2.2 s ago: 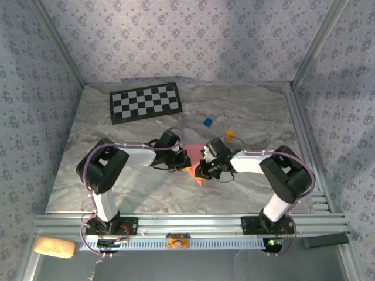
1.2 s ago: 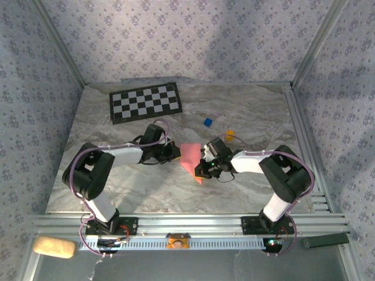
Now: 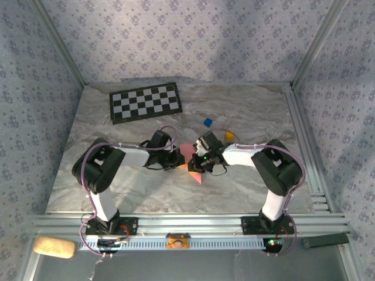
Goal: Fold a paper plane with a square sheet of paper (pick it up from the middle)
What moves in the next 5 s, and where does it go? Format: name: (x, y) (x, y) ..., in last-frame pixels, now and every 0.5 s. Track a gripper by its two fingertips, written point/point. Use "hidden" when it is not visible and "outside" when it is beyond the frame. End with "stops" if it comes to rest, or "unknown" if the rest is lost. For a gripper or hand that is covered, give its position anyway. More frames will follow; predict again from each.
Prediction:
robot's left gripper: (185, 163)/(185, 163) (185, 163)/(185, 163) (186, 163)/(186, 163) (186, 163)/(186, 163) (186, 163)/(186, 163) (185, 163)/(185, 163) (184, 163)/(185, 162) (190, 162)/(190, 162) (184, 163)/(184, 163) (179, 161)/(180, 161) (176, 157)/(178, 156)
robot's right gripper: (188, 171)/(188, 171) (191, 174)/(191, 174) (198, 180)/(199, 180) (197, 175)/(197, 175) (198, 184)/(199, 184) (198, 173)/(198, 173) (196, 174)/(197, 174) (196, 174)/(197, 174) (197, 173)/(197, 173) (198, 173)/(198, 173) (200, 161)/(203, 162)

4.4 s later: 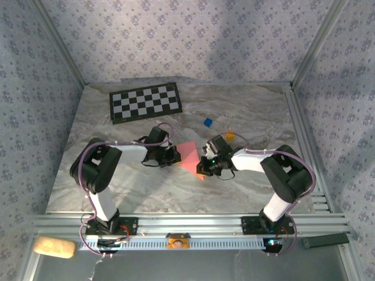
robot's left gripper: (180, 161)/(181, 161) (177, 157)/(178, 157) (172, 154)/(176, 152) (166, 156)/(171, 153) (167, 155)/(172, 151) (170, 156)/(175, 152) (171, 153)/(177, 149) (174, 153)/(180, 148) (177, 151)/(182, 146) (178, 152)/(182, 147) (181, 150)/(181, 149)
robot's right gripper: (197, 173)/(197, 173) (199, 165)/(201, 165) (204, 158)/(208, 159) (198, 157)/(203, 158) (195, 159)/(199, 159) (195, 161)/(197, 162) (194, 161)/(195, 161) (194, 156)/(194, 156) (195, 158)/(195, 158) stops

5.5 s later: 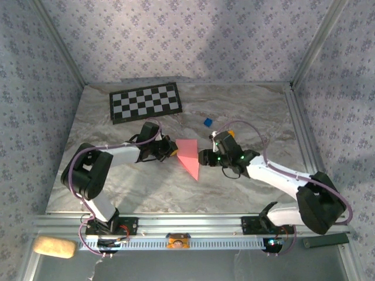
robot's left gripper: (178, 150)/(178, 150) (183, 149)/(183, 149) (184, 148)/(184, 148) (183, 148)/(186, 145) (183, 149)/(187, 145) (185, 148)/(185, 148) (185, 148)/(185, 148) (183, 150)/(186, 147) (174, 146)/(181, 140) (176, 146)/(176, 146) (182, 147)/(182, 147)
robot's right gripper: (200, 157)/(209, 157) (192, 172)/(200, 165) (194, 170)/(201, 165) (197, 168)/(199, 167) (200, 168)/(202, 167) (200, 168)/(203, 167) (201, 168)/(203, 167) (202, 168)/(202, 168) (197, 167)/(198, 167) (194, 166)/(194, 166) (194, 166)/(194, 166)

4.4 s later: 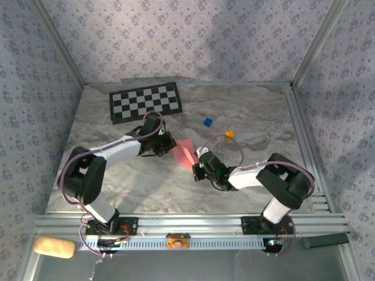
robot's left gripper: (175, 146)/(175, 146) (180, 146)/(180, 146) (186, 152)/(186, 152) (189, 150)/(189, 150) (191, 148)/(191, 148) (190, 150)/(190, 150) stops

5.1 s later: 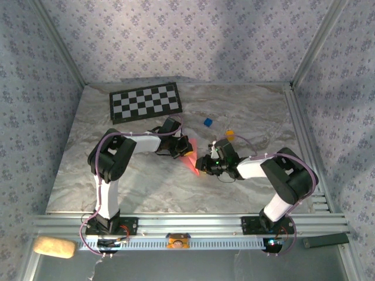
robot's right gripper: (195, 166)/(198, 167) (195, 167)/(196, 167) (196, 168)/(196, 169) (196, 170)/(197, 171) (194, 168)/(196, 169) (196, 172)/(197, 173) (196, 174)/(197, 174) (198, 176)/(198, 176) (200, 175)/(202, 176) (193, 163)/(193, 163) (193, 170)/(193, 170)

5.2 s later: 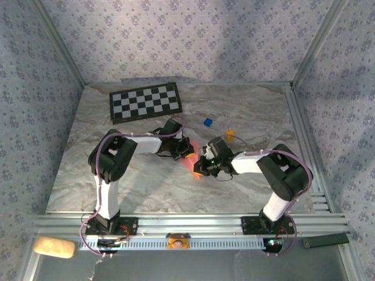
robot's left gripper: (193, 154)/(193, 154) (194, 155)/(194, 155) (194, 155)/(194, 155) (192, 155)/(192, 155) (192, 155)/(192, 155) (192, 155)/(192, 155) (191, 152)/(191, 152) (190, 159)/(190, 159) (188, 155)/(188, 155) (182, 148)/(182, 148) (173, 139)/(173, 139)
robot's right gripper: (193, 171)/(194, 171) (196, 175)/(196, 175) (199, 181)/(199, 181) (198, 166)/(198, 166) (193, 163)/(193, 163) (193, 166)/(193, 166) stops

